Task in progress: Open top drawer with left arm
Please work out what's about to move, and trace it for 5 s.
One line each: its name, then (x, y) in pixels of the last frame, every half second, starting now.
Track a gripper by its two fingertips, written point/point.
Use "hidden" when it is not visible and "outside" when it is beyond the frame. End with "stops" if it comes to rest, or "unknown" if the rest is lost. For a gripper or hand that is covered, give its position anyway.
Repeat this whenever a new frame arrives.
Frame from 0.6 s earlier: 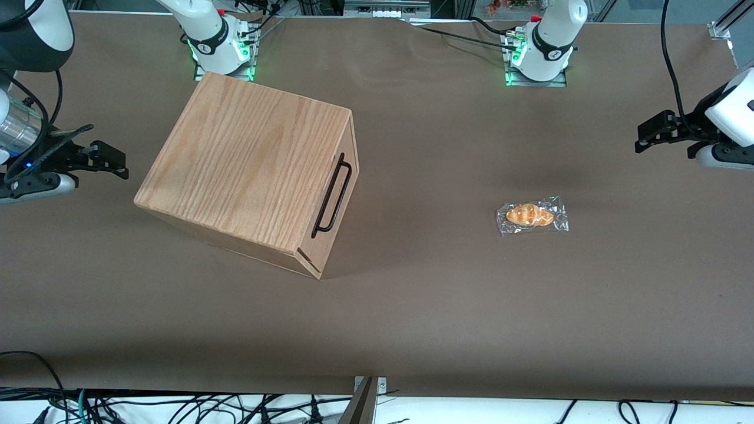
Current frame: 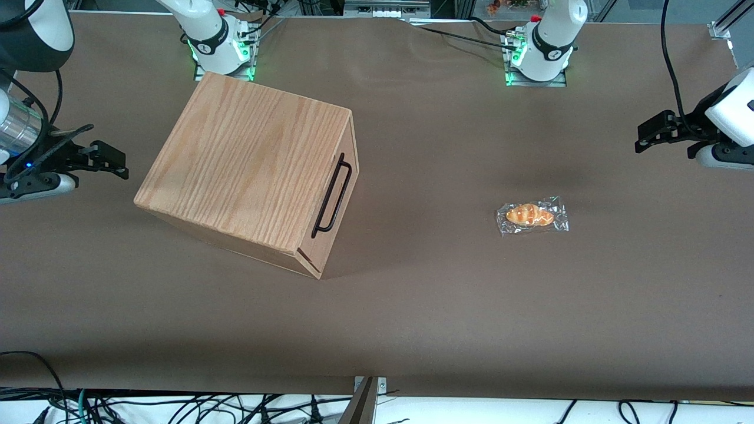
gripper: (638, 148)/(687, 153) (638, 148)/(687, 153) (638, 148)/(687, 153) (638, 148)/(687, 153) (638, 148)/(687, 153) (635, 149)/(683, 154) (629, 155)/(675, 160) (560, 177)/(592, 185) (445, 191)/(478, 202) (368, 185)/(403, 195) (344, 181)/(378, 192)

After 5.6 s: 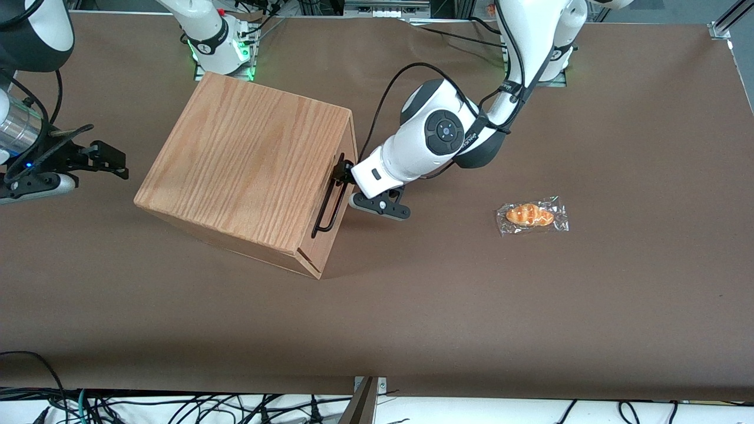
wooden top drawer with black handle: (280, 180) (295, 185) (311, 189) (327, 194) (343, 199) stops
gripper: (338, 182)/(371, 193) (352, 198)/(386, 207) (379, 222)/(412, 227) (390, 231)/(423, 233) (394, 234)/(427, 237) (415, 234)/(449, 234) (494, 239)/(528, 237) (610, 230)/(642, 230) (666, 203)/(709, 206) (640, 154)/(687, 163) (634, 152)/(682, 160)

